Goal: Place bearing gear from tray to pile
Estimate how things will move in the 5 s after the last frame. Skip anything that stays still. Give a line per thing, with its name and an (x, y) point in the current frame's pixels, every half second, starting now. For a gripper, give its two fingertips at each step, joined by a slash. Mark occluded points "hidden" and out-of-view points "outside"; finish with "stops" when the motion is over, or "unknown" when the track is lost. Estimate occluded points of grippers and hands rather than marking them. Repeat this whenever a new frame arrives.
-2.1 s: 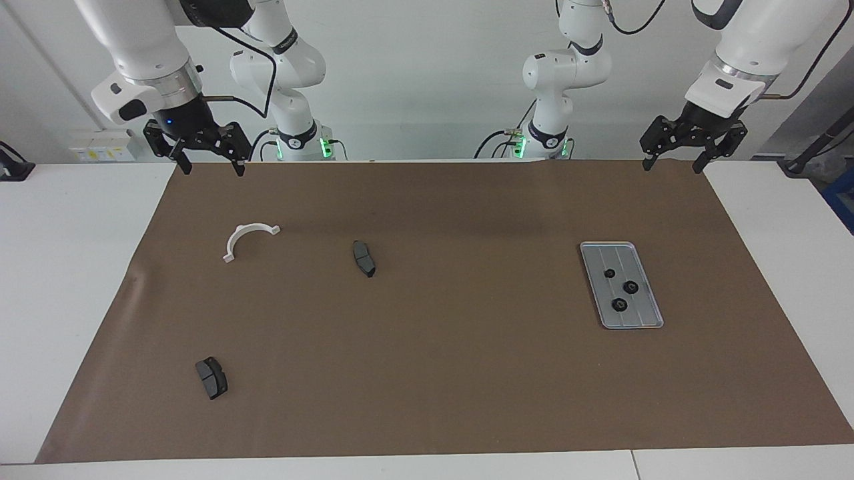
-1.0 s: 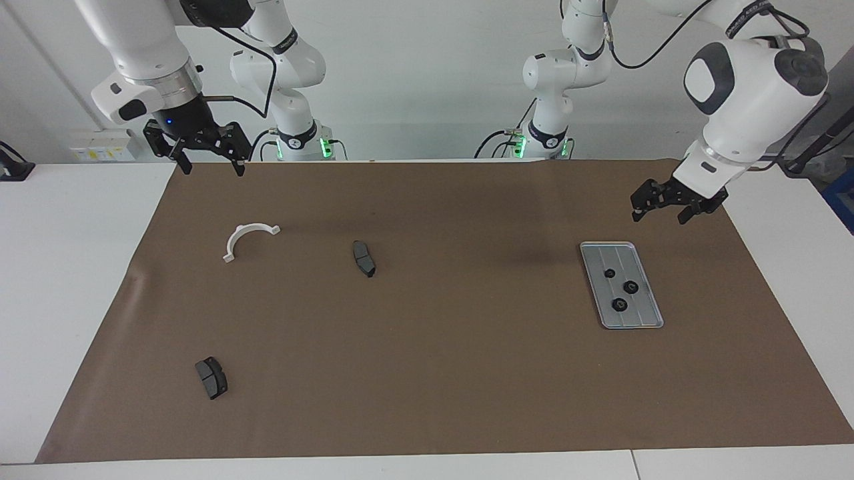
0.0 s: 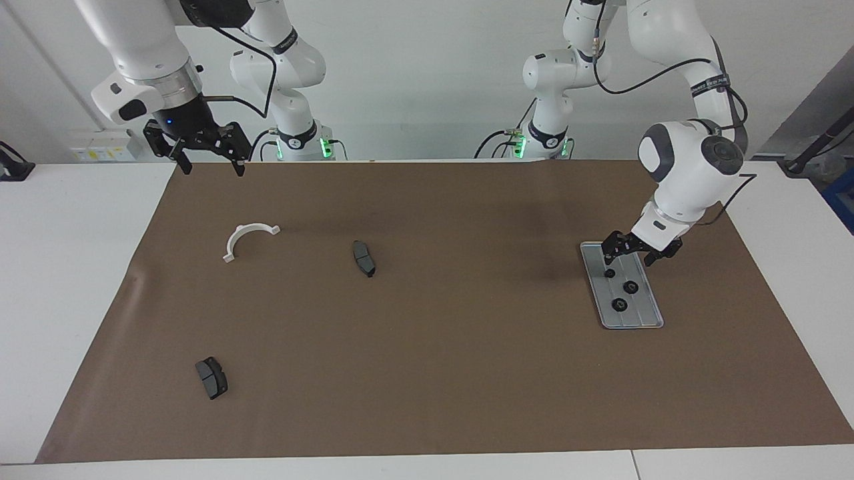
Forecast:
small black bearing gear: (610, 273) (610, 273) (610, 273) (610, 273) (610, 273) (606, 277) (581, 282) (519, 274) (462, 257) (451, 260) (448, 267)
robot's left gripper: (603, 263)/(638, 264) (601, 266)/(629, 266) (599, 270)/(623, 269) (601, 273)/(619, 272) (605, 273)/(616, 273) (610, 277)/(619, 276) (558, 284)/(567, 282) (483, 268)/(492, 265) (449, 256)/(458, 253) (441, 263)/(457, 258) (495, 281)/(523, 272)

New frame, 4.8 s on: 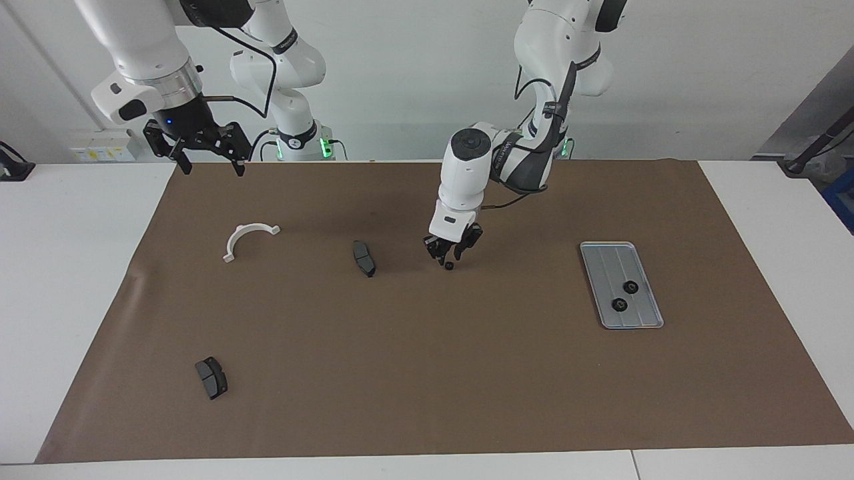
black bearing gear: (619, 305) (619, 305) (619, 305) (619, 305) (619, 305) (619, 305) (618, 305) (597, 304) (567, 302) (535, 297) (490, 289)
robot's left gripper: (454, 269)/(481, 260) (561, 292)/(590, 285) (605, 295)/(633, 290) (613, 299)/(637, 295) (612, 307)/(633, 303) (613, 308)/(630, 305) (614, 308)/(627, 306) (617, 305)/(630, 302) (564, 303)/(576, 299) (513, 295)/(524, 290) (484, 291)/(495, 285)
robot's right gripper: (190, 170)/(239, 172) (190, 170)/(239, 172) (209, 184)/(259, 183) (302, 225)/(348, 221) (388, 248)/(429, 245) (429, 265)/(466, 263) (431, 267)/(465, 266) (434, 268)/(458, 267) (437, 269)/(456, 269) (439, 267)/(458, 266) (445, 266)/(453, 266)

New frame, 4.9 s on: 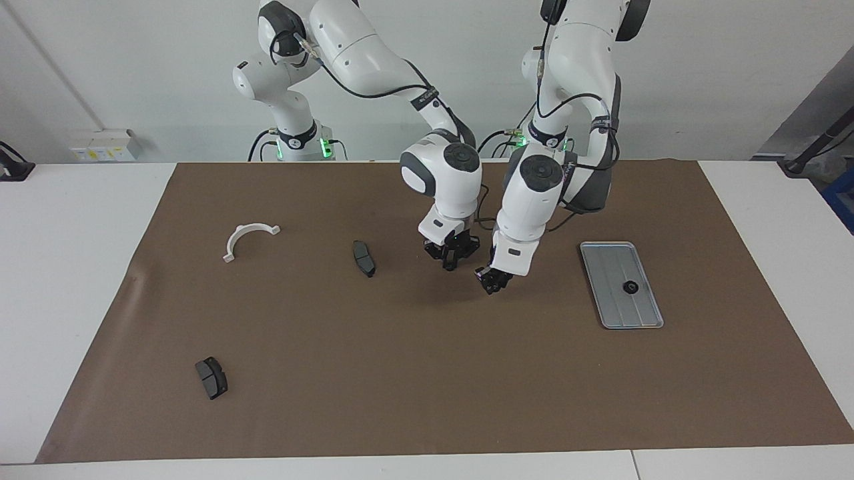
small black bearing gear: (448, 267) (435, 259) (367, 265) (292, 294) (246, 308) (246, 314) stops
black bearing gear: (491, 289) (482, 289) (480, 293) (453, 284) stops
robot's left gripper: (484, 291)/(496, 285) (481, 291)/(493, 285) (481, 295)/(493, 289) (449, 283)/(464, 277) (452, 286)/(481, 273) (572, 308)/(601, 296) (608, 293)/(640, 289) (613, 284)/(643, 282) (616, 286)/(645, 284) (621, 287)/(639, 286) (626, 288)/(639, 287)
robot's right gripper: (445, 266)/(453, 266) (434, 259)/(443, 259) (366, 263)/(376, 263) (287, 293)/(297, 292) (238, 307)/(249, 306) (241, 316)/(255, 314) (235, 311)/(275, 306) (306, 285)/(348, 283) (375, 279)/(415, 278) (428, 285)/(465, 284) (434, 289)/(468, 286)

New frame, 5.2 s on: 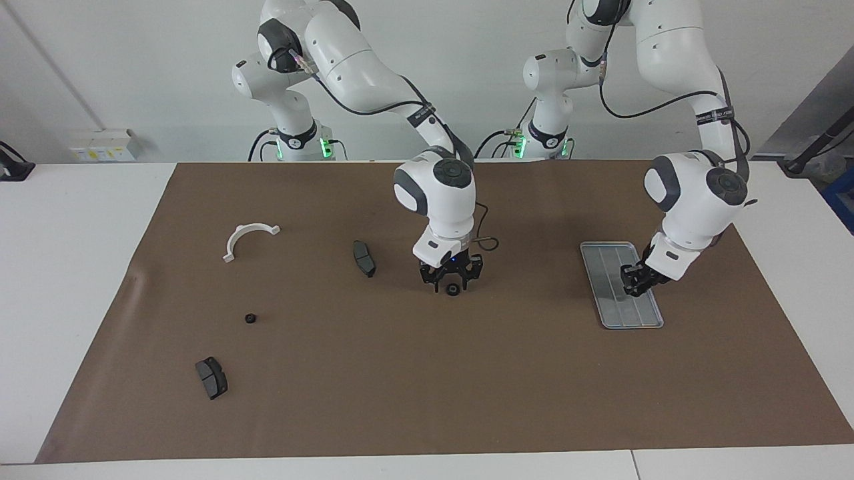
black bearing gear: (452, 289) (452, 289) (452, 289) (401, 290) (320, 289) (275, 283) (270, 273) stops
black bearing gear: (634, 291) (576, 293) (543, 289) (496, 279) (475, 273) (455, 276) (450, 285) stops
robot's left gripper: (630, 290)/(642, 289) (565, 293)/(577, 289) (514, 287)/(526, 282) (496, 282)/(508, 277) (465, 269)/(477, 264) (453, 266)/(483, 254) (557, 261)/(595, 251) (644, 237)/(685, 233) (647, 198)/(692, 195) stops
robot's right gripper: (437, 291)/(463, 289) (439, 291)/(462, 289) (444, 291)/(457, 289) (403, 293)/(418, 292) (305, 291)/(321, 289) (264, 283)/(279, 281) (259, 271)/(273, 269) (246, 272)/(284, 267) (278, 268)/(322, 265) (358, 280)/(400, 277) (423, 295)/(460, 291)

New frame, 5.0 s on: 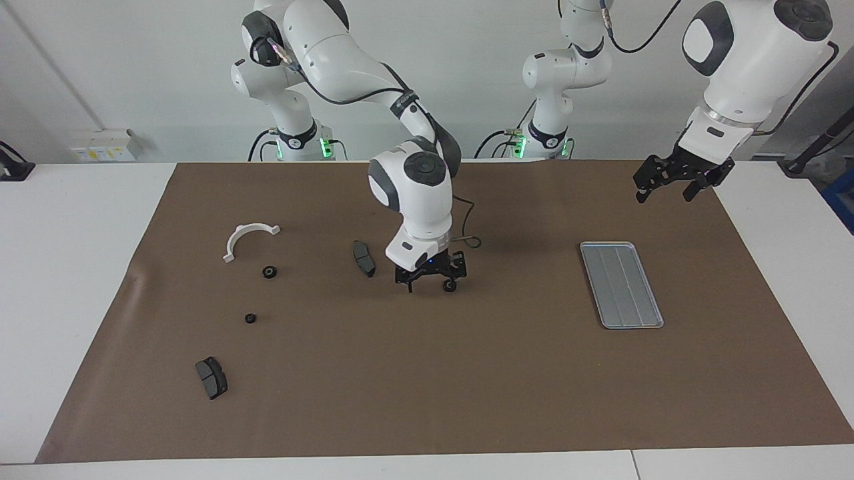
black bearing gear: (450, 285) (450, 285) (450, 285) (450, 285) (446, 287) (412, 294) (301, 315) (288, 319) stops
robot's right gripper: (424, 295)/(461, 291) (430, 291)/(466, 286) (436, 284)/(462, 282) (442, 283)/(453, 282) (439, 284)/(451, 283) (362, 286)/(375, 287) (292, 312)/(304, 312) (284, 311)/(296, 312) (271, 308)/(305, 310) (249, 298)/(291, 300) (208, 254)/(255, 258)

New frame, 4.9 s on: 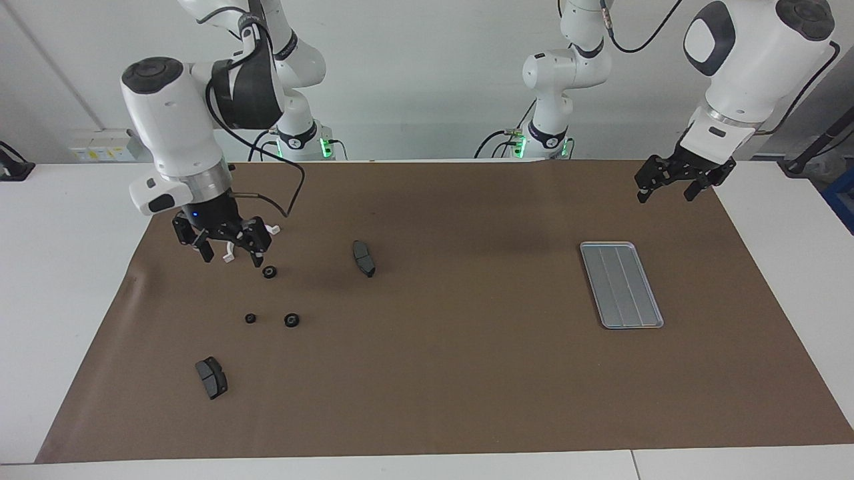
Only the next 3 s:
robot's right gripper: (212, 261)/(258, 266) (191, 205)/(238, 209) (176, 160)/(225, 163) stops

